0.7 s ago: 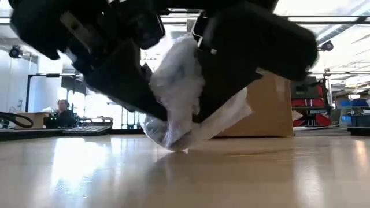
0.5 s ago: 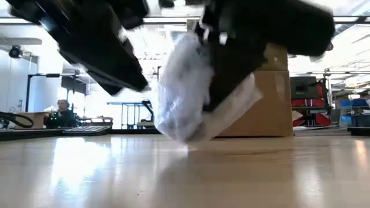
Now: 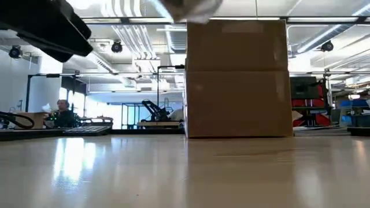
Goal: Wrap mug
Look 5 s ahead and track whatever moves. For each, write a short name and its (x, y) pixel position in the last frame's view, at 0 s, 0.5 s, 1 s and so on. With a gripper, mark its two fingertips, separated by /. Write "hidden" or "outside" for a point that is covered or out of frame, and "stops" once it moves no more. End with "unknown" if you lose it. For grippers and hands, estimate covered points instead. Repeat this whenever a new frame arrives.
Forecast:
brown cardboard box: (238, 79) (238, 79) (238, 79) (238, 79) (239, 78) (242, 76) (241, 75) (236, 75) (230, 76) (228, 75) (223, 77)
left gripper: (91, 51)/(64, 61) (111, 72)/(98, 78) (128, 86)/(124, 90) (127, 51)/(109, 56) (120, 29)/(92, 38) (109, 43)/(83, 55) (106, 43)/(80, 59) (106, 43)/(79, 59) (106, 44)/(80, 60) (107, 46)/(80, 61) (108, 49)/(80, 62)
right gripper: outside outside (221, 74)/(217, 71) (223, 59)/(226, 60) (229, 40)/(240, 44) (246, 33)/(259, 39) (251, 14)/(268, 21) (251, 13)/(265, 23) (250, 20)/(258, 35) (227, 56)/(237, 60) (191, 92)/(221, 93)

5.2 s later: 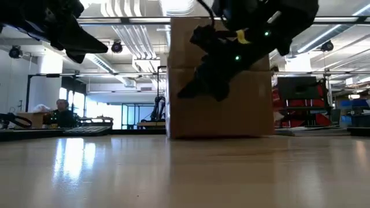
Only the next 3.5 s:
left gripper: (108, 50)/(80, 63) (108, 51)/(81, 64) (109, 51)/(82, 64) (108, 59)/(80, 72) (103, 57)/(76, 77) (87, 50)/(69, 80) (86, 55)/(71, 82) (86, 60)/(74, 83)
right gripper: (178, 95)/(220, 100) (216, 73)/(248, 86) (254, 51)/(275, 72) (283, 46)/(301, 73) (290, 58)/(298, 90) (292, 60)/(312, 86) stops

